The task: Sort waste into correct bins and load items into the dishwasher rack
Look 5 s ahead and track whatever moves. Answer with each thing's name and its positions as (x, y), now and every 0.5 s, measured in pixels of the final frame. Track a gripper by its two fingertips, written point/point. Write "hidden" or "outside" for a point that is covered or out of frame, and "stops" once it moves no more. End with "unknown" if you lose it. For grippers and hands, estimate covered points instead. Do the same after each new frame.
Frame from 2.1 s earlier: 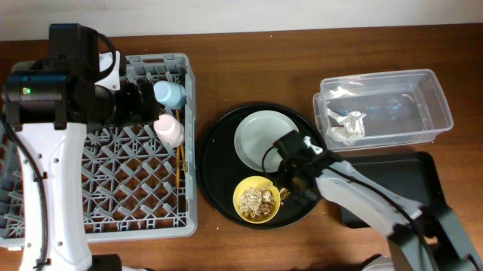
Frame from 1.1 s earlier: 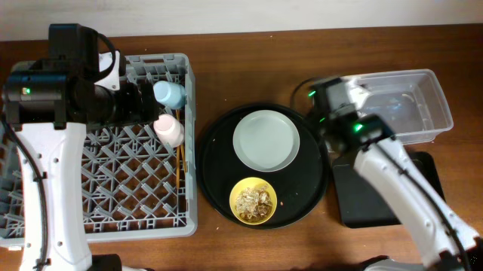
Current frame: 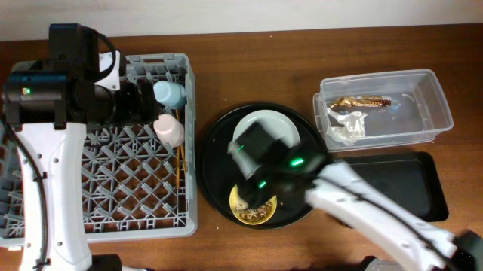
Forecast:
yellow bowl: (254, 201) (254, 201) (260, 194) (303, 168) (348, 152) (356, 159) (364, 167) (362, 167) (364, 169) (385, 153) (297, 180)
robot's right gripper: (240, 199)/(253, 189) (230, 224)/(241, 213) (249, 217)/(249, 217) (271, 177)/(271, 177) (351, 137)/(351, 137) (368, 154)/(368, 154) (372, 165)/(372, 165) (373, 162)/(373, 162) (376, 162)/(376, 163) (372, 149)/(372, 149) (266, 182)/(266, 182)

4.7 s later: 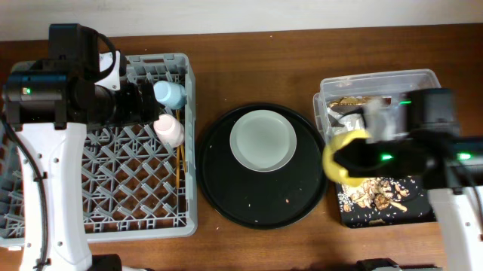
yellow bowl: (346, 158) (272, 191) (247, 200) (246, 199) (246, 199) (246, 199) (246, 199) (246, 199) (242, 194) (222, 169) (199, 158)
robot's left gripper: (113, 117)/(158, 108) (113, 117)/(158, 108) (113, 117)/(158, 108) (113, 110)/(158, 100) (226, 143)/(263, 153) (258, 201)/(274, 210) (264, 211)/(270, 215) (265, 211)/(267, 211) (265, 211)/(265, 211) (252, 138)/(252, 138) (191, 154)/(191, 154)
robot's right gripper: (332, 159)/(332, 159) (240, 200)/(240, 200) (238, 202)/(253, 194) (384, 138)/(430, 155) (428, 143)/(469, 172) (422, 144)/(463, 170) stops

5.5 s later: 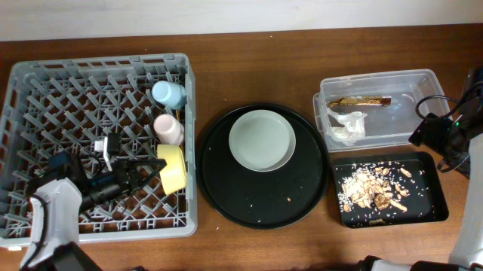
yellow bowl: (172, 169) (167, 182) (163, 202) stops
pale grey plate: (263, 140) (263, 140) (263, 140) (263, 140) (263, 140) (263, 140) (204, 102) (150, 72) (124, 74) (126, 85) (128, 93)
robot's left gripper: (164, 162)/(164, 162) (148, 167)/(149, 166) (131, 168)/(135, 159) (192, 117)/(220, 119) (221, 125)/(245, 126) (231, 137)/(246, 138) (233, 120)/(233, 120) (104, 73)/(104, 73) (99, 80)/(99, 80) (82, 76)/(117, 83) (119, 35)/(162, 27)

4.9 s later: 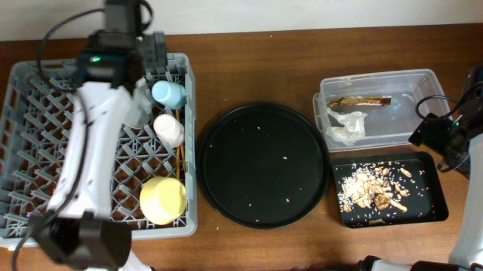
robot's left gripper: (111, 46)/(155, 42) (123, 37)/(162, 24) (123, 38)/(162, 25) (124, 38)/(163, 25) (124, 38)/(163, 25) (124, 38)/(163, 25) (124, 38)/(163, 25) (124, 38)/(163, 25) (120, 64)/(160, 50) (49, 210)/(103, 194) (74, 165)/(118, 157)
robot's right gripper: (422, 144)/(462, 170) (422, 144)/(462, 170) (416, 138)/(463, 163) (441, 205)/outside (400, 153)/(448, 158) (350, 155)/(389, 155) (336, 165)/(374, 163) stops

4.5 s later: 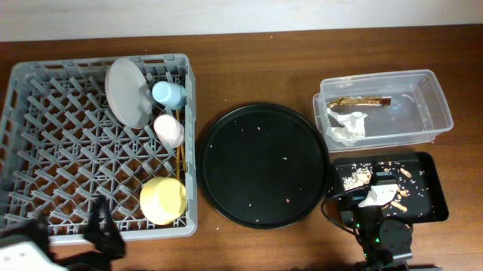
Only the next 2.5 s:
robot's left gripper: (49, 210)/(103, 194) (74, 165)/(118, 157) (105, 170)/(143, 161) (119, 174)/(161, 172) stops

